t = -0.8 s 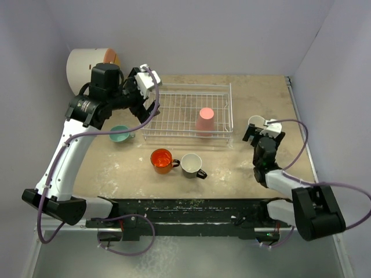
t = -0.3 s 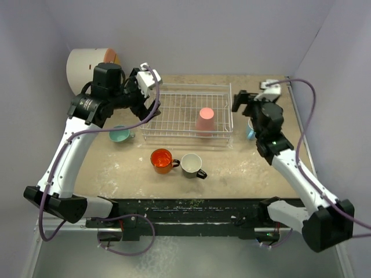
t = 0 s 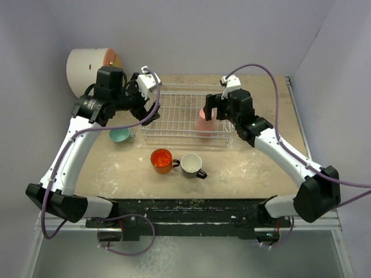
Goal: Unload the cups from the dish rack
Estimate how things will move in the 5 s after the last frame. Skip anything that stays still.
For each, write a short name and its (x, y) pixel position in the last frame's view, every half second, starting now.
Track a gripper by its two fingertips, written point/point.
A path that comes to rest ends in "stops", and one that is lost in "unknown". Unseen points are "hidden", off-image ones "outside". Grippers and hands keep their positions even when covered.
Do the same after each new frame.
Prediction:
pink cup: (205, 122) (205, 122) (196, 106) (179, 103) (171, 97) (169, 98) (169, 98) (165, 102) (166, 101) (166, 94) (191, 99)
robot's left gripper: (148, 97)/(160, 115) (148, 97)/(160, 116) (146, 108)/(155, 129) (147, 102)/(155, 124) (143, 105)/(152, 125) (130, 104)/(142, 122) (128, 104)/(139, 122) (128, 103)/(140, 120) (127, 101)/(140, 119) (125, 102)/(138, 119) (116, 100)/(131, 116)
robot's right gripper: (205, 108)/(225, 104) (199, 122)/(215, 117) (203, 112)/(203, 112) (197, 105)/(205, 102) (191, 99)/(201, 97) (182, 97)/(190, 96) (175, 93)/(181, 93) (169, 103)/(171, 103) (167, 100)/(169, 101) (167, 97)/(167, 97) (190, 83)/(191, 83)

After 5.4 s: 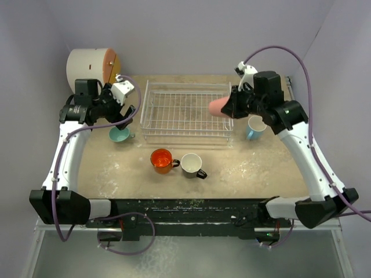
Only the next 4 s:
pink cup: (223, 108) (230, 139) (226, 151) stops
robot's left gripper: (118, 105)/(133, 120) (117, 106)/(133, 120) (118, 109)/(135, 122) (121, 117)/(138, 128) (117, 124)/(136, 130) (117, 139)/(136, 144) (115, 143)/(134, 148) (109, 146)/(130, 150) (109, 148)/(129, 151)
robot's right gripper: (223, 110)/(223, 109) (223, 143)/(224, 143) (219, 155)/(220, 155) (216, 156)/(220, 155) (209, 137)/(231, 130) (240, 127)/(264, 130) (253, 134)/(275, 142) (260, 139)/(280, 151) (262, 140)/(282, 151)

